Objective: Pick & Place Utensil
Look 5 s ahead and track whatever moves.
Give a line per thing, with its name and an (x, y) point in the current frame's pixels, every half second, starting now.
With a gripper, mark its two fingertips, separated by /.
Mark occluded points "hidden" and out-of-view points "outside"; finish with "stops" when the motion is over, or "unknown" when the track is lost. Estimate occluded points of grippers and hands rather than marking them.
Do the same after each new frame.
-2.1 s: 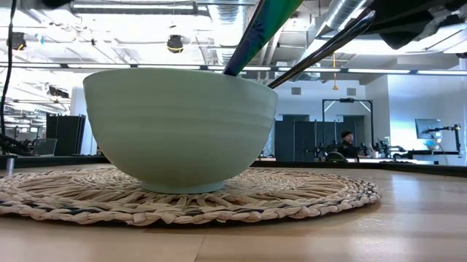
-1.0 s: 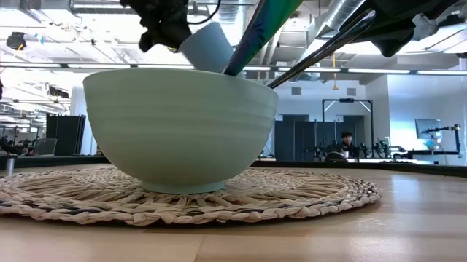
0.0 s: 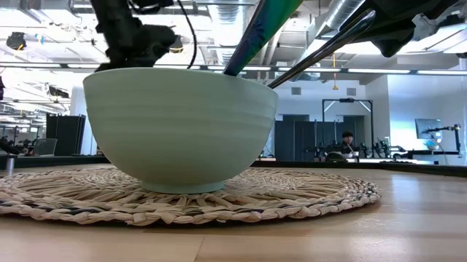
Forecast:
robot's left gripper: (149, 103)/(150, 103) (128, 125)/(129, 125) (136, 123)/(137, 123) (136, 123)/(139, 122) (158, 115)/(163, 111) (158, 114)/(163, 110) (161, 85)/(165, 79) (161, 81)/(165, 75) (164, 78)/(168, 72) stops
robot's right gripper: (340, 34)/(337, 39) (340, 34)/(337, 39) (340, 34)/(337, 39) (339, 34)/(337, 40) (340, 34)/(337, 39) (340, 34)/(337, 40) (340, 34)/(337, 40) (339, 35)/(337, 40) (298, 74)/(299, 77) (286, 119)/(290, 121) (295, 174)/(298, 171)

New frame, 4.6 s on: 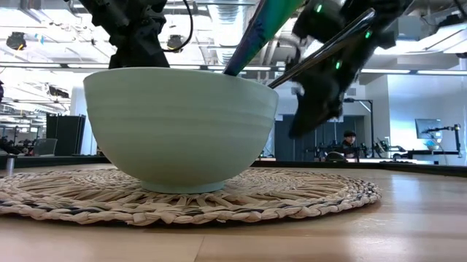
blue plastic straw: hidden hidden hidden (259, 161) hidden (254, 77) (254, 78) (254, 78) (253, 76) (250, 72) (250, 72)
robot's left gripper: (165, 78)/(168, 71) (165, 77)/(168, 71) (165, 77)/(168, 71) (185, 53)/(187, 45) (213, 24)/(210, 18) (234, 62)/(234, 62) (234, 74)/(234, 76) (235, 73)/(234, 74) (236, 71)/(235, 72) (236, 81)/(235, 82) (238, 79)/(236, 80)
robot's right gripper: (288, 135)/(292, 136) (294, 176)/(298, 173) (296, 176)/(297, 176) (297, 155)/(297, 155) (294, 80)/(294, 80) (296, 81)/(296, 81) (297, 78)/(297, 78) (299, 78)/(299, 78) (301, 77)/(301, 77) (296, 73)/(296, 73) (297, 73)/(297, 73)

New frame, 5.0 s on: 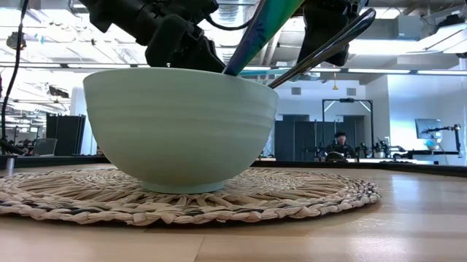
blue plastic straw: (250, 72) (247, 71) (209, 72) (173, 70) hidden hidden hidden (107, 1) (135, 7) (163, 27) (191, 46)
robot's left gripper: (238, 79)/(236, 80) (237, 78)/(237, 78) (235, 69)/(235, 69) (224, 72)/(223, 72) (207, 9)/(207, 9) outside outside outside outside (215, 12)/(215, 12) (218, 28)/(218, 28)
robot's right gripper: (297, 73)/(297, 73) (297, 73)/(297, 73) (296, 70)/(297, 76) (313, 60)/(312, 69) (341, 51)/(338, 61) (344, 48)/(340, 59) (342, 48)/(339, 59) (341, 51)/(338, 61) (324, 51)/(322, 61) (305, 44)/(305, 55) (273, 46)/(277, 51)

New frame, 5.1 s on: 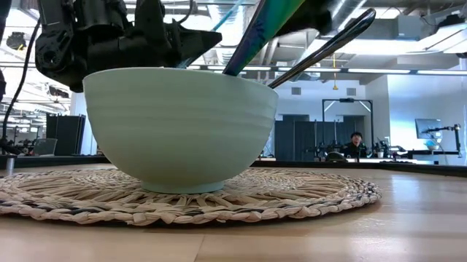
blue plastic straw: (197, 50) (196, 52) (197, 52) (198, 58) (194, 72) (183, 85) (177, 83) stops
robot's left gripper: (219, 33)/(219, 33) (220, 35)/(220, 34) (220, 35)/(220, 34) (220, 38)/(220, 37) (219, 43)/(220, 39) (219, 36)/(219, 31) outside (168, 2)/outside outside (124, 27)/(119, 20) (120, 51)/(115, 45)
robot's right gripper: (260, 38)/(265, 42) (234, 24)/(234, 24) (228, 11)/(228, 11) (228, 11)/(228, 11) (228, 13)/(228, 13) (227, 8)/(227, 8) (245, 3)/(245, 3) outside outside outside (366, 25)/(366, 25)

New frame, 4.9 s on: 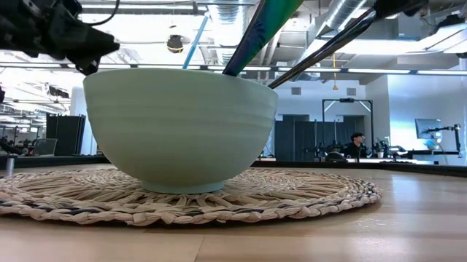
robot's left gripper: (119, 46)/(114, 39) (122, 67)/(117, 62) (122, 64)/(118, 58) stops
robot's right gripper: (363, 18)/(363, 18) (378, 48)/(378, 48) (380, 67)/(380, 67) (385, 36)/(385, 37) (377, 66)/(377, 66) (372, 68)/(372, 69) (371, 87)/(371, 87) stops

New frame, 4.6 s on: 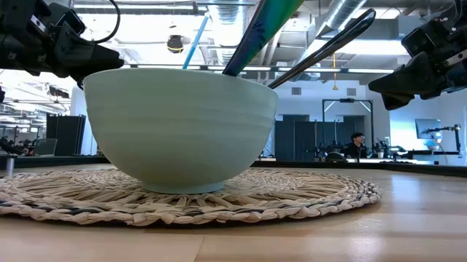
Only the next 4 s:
robot's left gripper: (123, 63)/(118, 56) (123, 63)/(118, 56) (123, 66)/(119, 60) (124, 82)/(120, 76) (123, 98)/(119, 94) (124, 95)/(119, 91) (124, 70)/(119, 65) (125, 76)/(120, 70) (125, 88)/(120, 83)

